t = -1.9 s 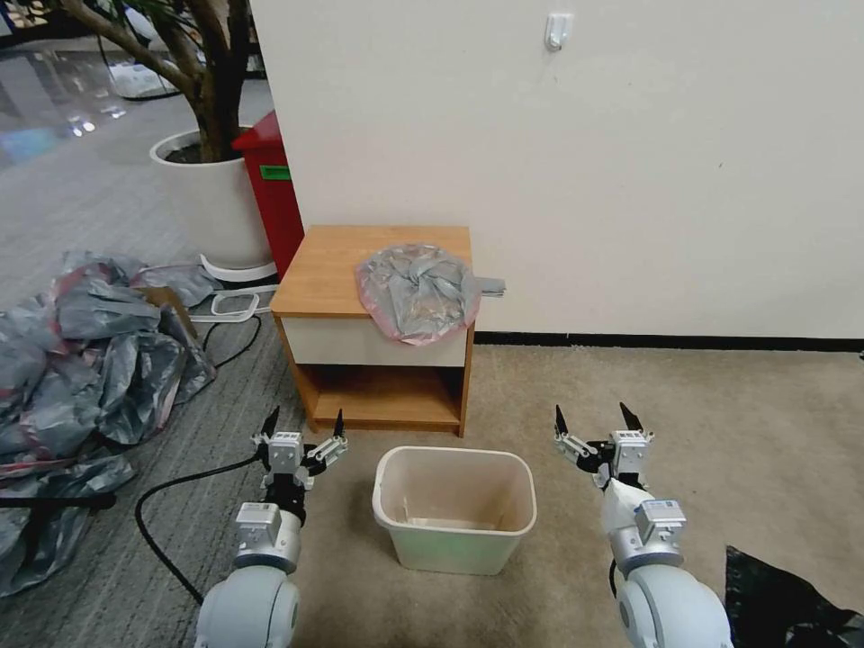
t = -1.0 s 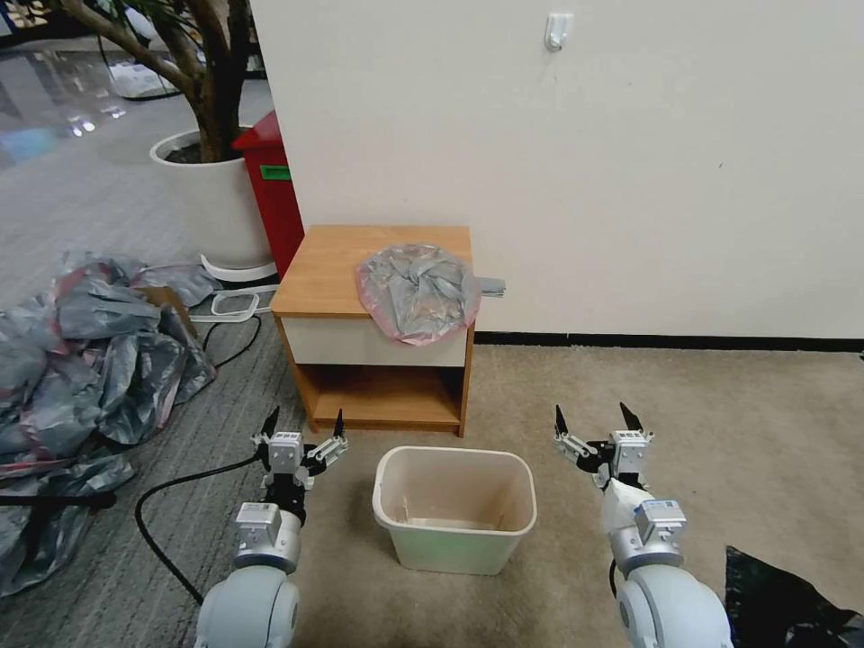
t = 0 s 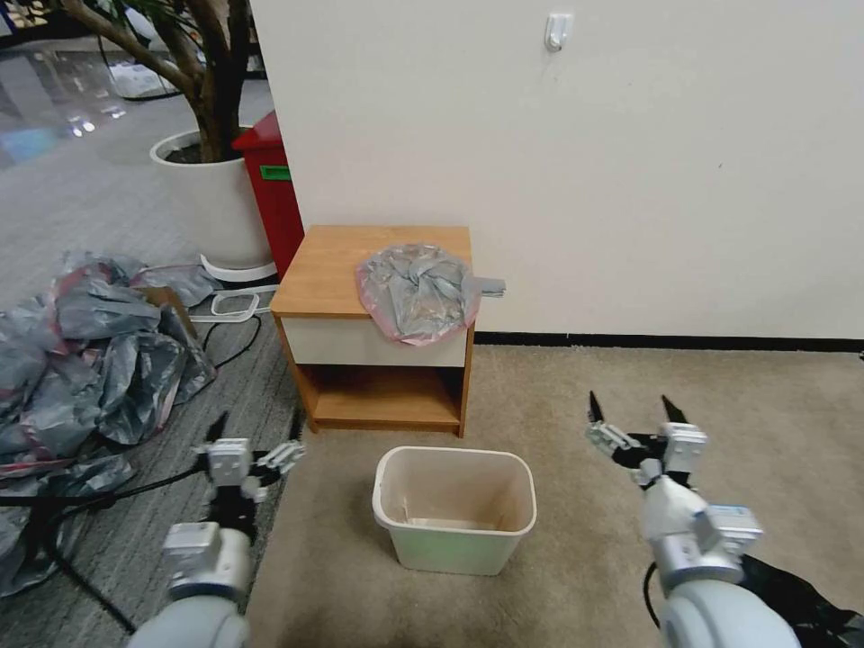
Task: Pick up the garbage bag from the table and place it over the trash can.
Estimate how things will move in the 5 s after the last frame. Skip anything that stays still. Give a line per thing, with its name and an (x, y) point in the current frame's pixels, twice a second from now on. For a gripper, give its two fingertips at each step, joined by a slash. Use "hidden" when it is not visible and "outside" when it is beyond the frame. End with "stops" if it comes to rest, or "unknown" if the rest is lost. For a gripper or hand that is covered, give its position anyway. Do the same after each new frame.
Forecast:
gray garbage bag with pink rim: (420, 293) (420, 293) (420, 293) (420, 293) (420, 293) (420, 293) (419, 295) (419, 296) (418, 308) (394, 356) (404, 436)
robot's left gripper: (228, 412)/(298, 410) (160, 423)/(247, 418) (177, 421)/(260, 422) (177, 422)/(261, 424) (166, 416)/(251, 418) (155, 415)/(242, 416) (157, 417)/(244, 417) (156, 416)/(243, 416) (159, 413)/(245, 415) (167, 406)/(252, 408) (169, 397)/(254, 400)
robot's right gripper: (663, 399)/(593, 394) (702, 404)/(624, 391) (657, 389)/(603, 365) (578, 346)/(561, 307) (525, 316)/(515, 275) (507, 314)/(499, 274) (495, 295)/(491, 272) (493, 285)/(493, 284) (496, 287)/(496, 287) (472, 332)/(472, 332) (460, 384)/(459, 384)

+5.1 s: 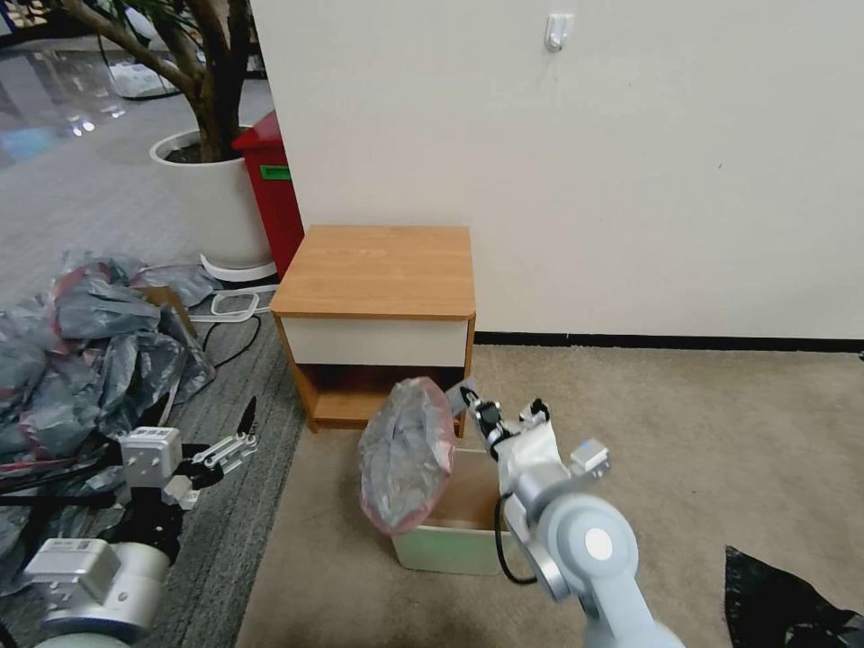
gray garbage bag with pink rim: (408, 454) (409, 485) (407, 509) (403, 516) (401, 513) (404, 513) (410, 513) (423, 512) (428, 512) (429, 508) (425, 497)
robot's left gripper: (171, 395)/(256, 398) (176, 392)/(260, 395) (185, 392)/(267, 396) (187, 392)/(269, 396) (241, 407)/(314, 418) (308, 434)/(368, 450) (348, 452)/(384, 464) (365, 450)/(400, 462) (372, 460)/(402, 469) (379, 467)/(396, 472) (387, 444)/(392, 445)
robot's right gripper: (462, 392)/(461, 392) (479, 437)/(479, 437) (482, 466)/(482, 466) (499, 476)/(487, 460) (536, 473)/(508, 437) (560, 467)/(529, 428) (566, 470)/(535, 430) (566, 474)/(536, 433) (567, 475)/(537, 435) (565, 471)/(533, 433) (533, 465)/(487, 449)

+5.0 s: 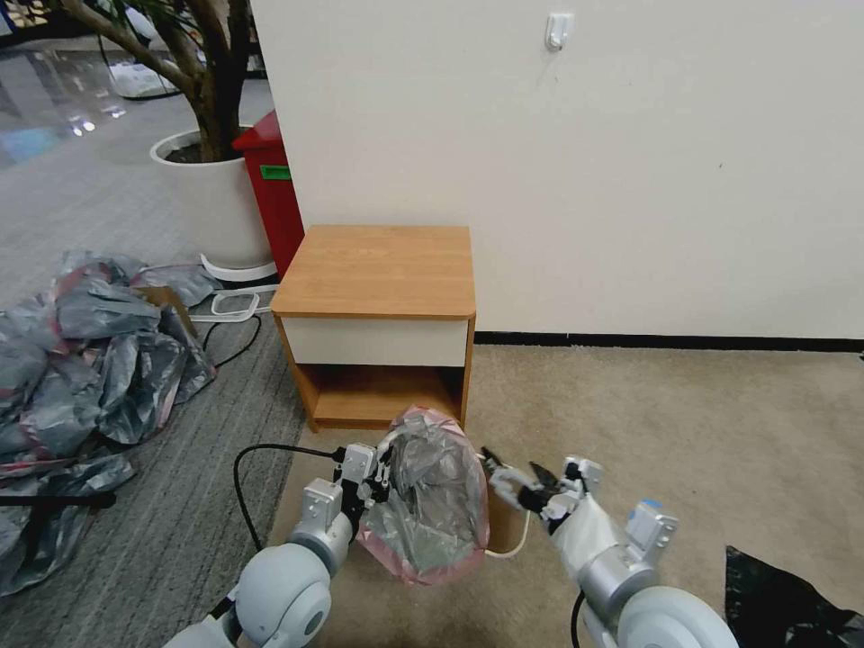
gray garbage bag with pink rim: (425, 497) (425, 489) (425, 482) (441, 473) (456, 465) (461, 468) (454, 448) (443, 437) (435, 424) (441, 421) (445, 420)
cream plastic trash can: (451, 494) (452, 485) (454, 475) (460, 479) (466, 484) (463, 479) (455, 457) (440, 444) (433, 432) (437, 428) (440, 428)
robot's left gripper: (387, 444)/(392, 445) (395, 425)/(400, 426) (391, 421)/(396, 423) (389, 427)/(395, 428) (396, 428)/(401, 430) (394, 423)/(399, 424) (381, 405)/(386, 405) (364, 404)/(369, 404) (362, 387)/(367, 387) (363, 382)/(368, 382) (370, 382)/(375, 382)
robot's right gripper: (533, 465)/(487, 449) (504, 466)/(459, 455) (485, 456)/(465, 450) (486, 440)/(485, 440) (525, 406)/(525, 406) (552, 433)/(552, 433) (567, 438)/(556, 433) (572, 426)/(535, 408) (508, 463)/(466, 439) (508, 464)/(463, 443) (487, 453)/(450, 433)

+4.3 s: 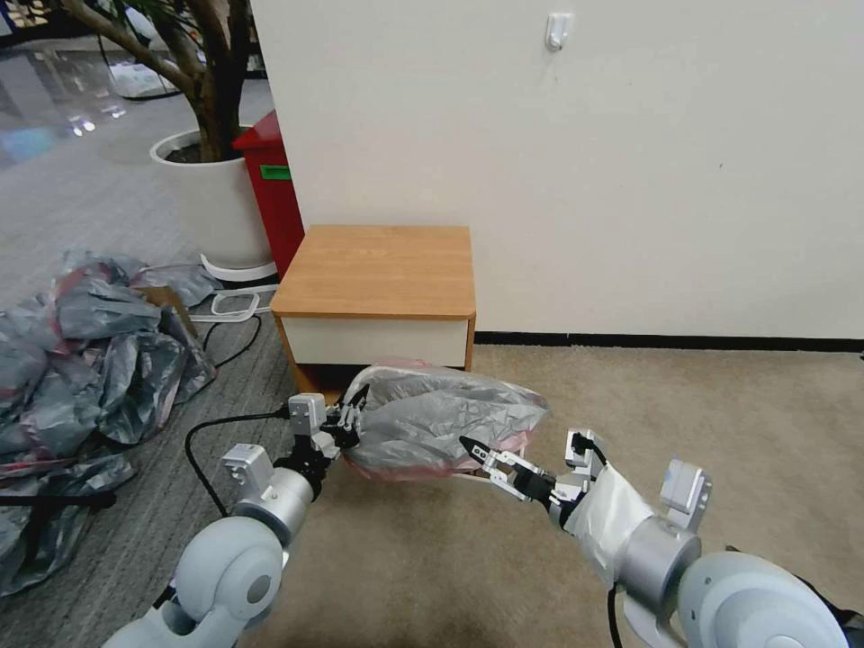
gray garbage bag with pink rim: (440, 421) (443, 420) (447, 419) (448, 418) (441, 415) (435, 413) (428, 408) (423, 403) (417, 398) (424, 401) (433, 406)
cream plastic trash can: (436, 428) (439, 428) (442, 428) (443, 427) (437, 421) (430, 415) (424, 410) (419, 405) (413, 400) (420, 404) (429, 409)
robot's left gripper: (363, 384)/(368, 384) (366, 381)/(371, 381) (370, 382)/(376, 382) (372, 383)/(376, 384) (361, 382)/(366, 382) (353, 377)/(357, 376) (353, 376)/(357, 375) (336, 379)/(341, 377) (331, 383)/(335, 382) (349, 387)/(353, 385) (353, 390)/(357, 388)
robot's right gripper: (508, 461)/(464, 441) (501, 460)/(457, 439) (475, 444)/(452, 431) (464, 437)/(464, 437) (455, 465)/(455, 465) (463, 473)/(463, 473) (487, 463)/(487, 463) (499, 472)/(484, 466) (562, 391)/(538, 362) (546, 409)/(539, 366) (532, 399)/(529, 361)

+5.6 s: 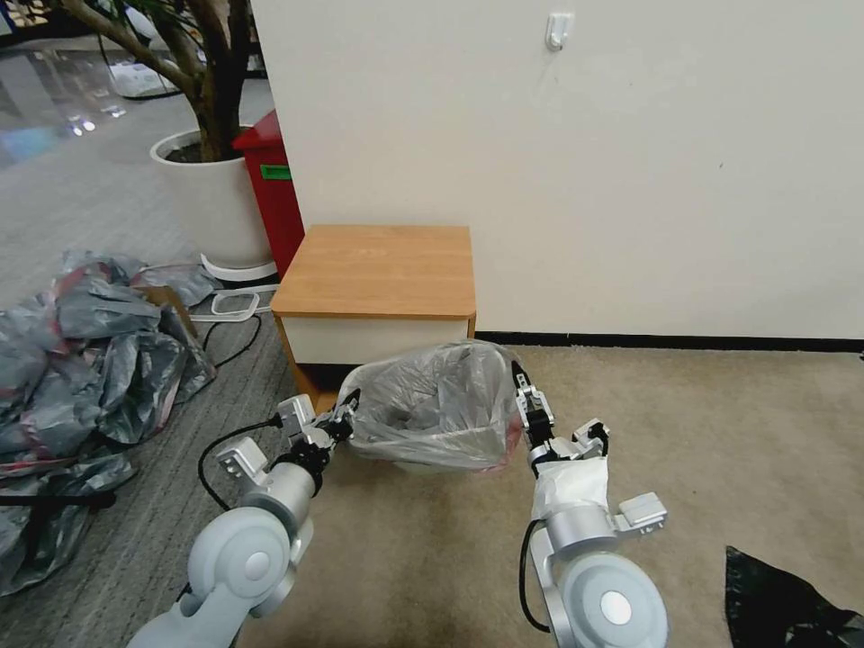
gray garbage bag with pink rim: (433, 406) (435, 406) (437, 408) (435, 407) (435, 410) (425, 405) (414, 408) (413, 419) (415, 419) (421, 415) (430, 416)
cream plastic trash can: (431, 409) (432, 410) (435, 411) (434, 408) (434, 412) (423, 406) (412, 408) (412, 419) (415, 419) (421, 417) (430, 418)
robot's left gripper: (355, 392)/(359, 390) (357, 393)/(361, 391) (362, 395)/(367, 393) (359, 387)/(363, 385) (359, 381)/(363, 379) (348, 382)/(352, 380) (338, 385)/(342, 383) (342, 384)/(347, 383) (347, 377)/(351, 376) (349, 367)/(354, 368) (358, 367)/(363, 368)
robot's right gripper: (518, 390)/(514, 366) (521, 379)/(520, 379) (534, 378)/(534, 378) (526, 390)/(526, 390) (521, 405)/(521, 405) (537, 405)/(528, 395) (572, 388)/(552, 359) (522, 336)/(480, 352) (433, 384)/(427, 392) (422, 412)/(422, 412) (413, 410)/(412, 411)

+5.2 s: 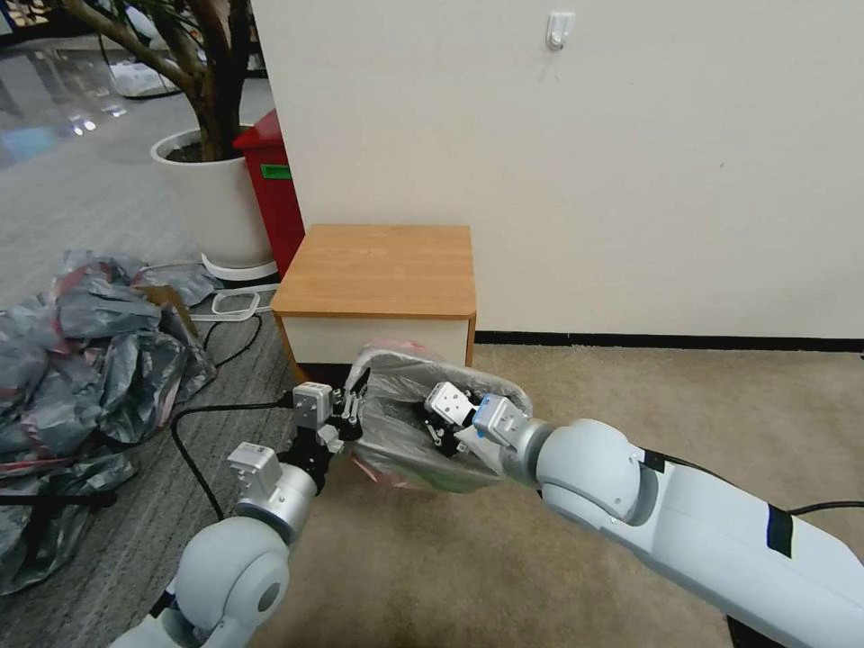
gray garbage bag with pink rim: (435, 417) (444, 422) (448, 425) (453, 428) (457, 428) (460, 429) (463, 433) (462, 433) (461, 433) (459, 436) (456, 441)
cream plastic trash can: (435, 420) (444, 426) (448, 429) (453, 432) (457, 432) (460, 433) (463, 437) (462, 437) (461, 437) (459, 440) (456, 445)
robot's left gripper: (363, 367)/(369, 368) (372, 368)/(378, 369) (379, 367)/(385, 368) (392, 370)/(398, 371) (397, 366)/(402, 368) (403, 365)/(409, 367) (406, 369)/(411, 371) (408, 373)/(414, 374) (408, 372)/(414, 374) (398, 375)/(403, 376) (395, 389)/(400, 389)
robot's right gripper: (415, 407)/(415, 407) (418, 413)/(418, 413) (423, 412)/(423, 412) (421, 413)/(421, 414) (426, 417)/(426, 417) (425, 418)/(425, 418) (430, 420)/(430, 420) stops

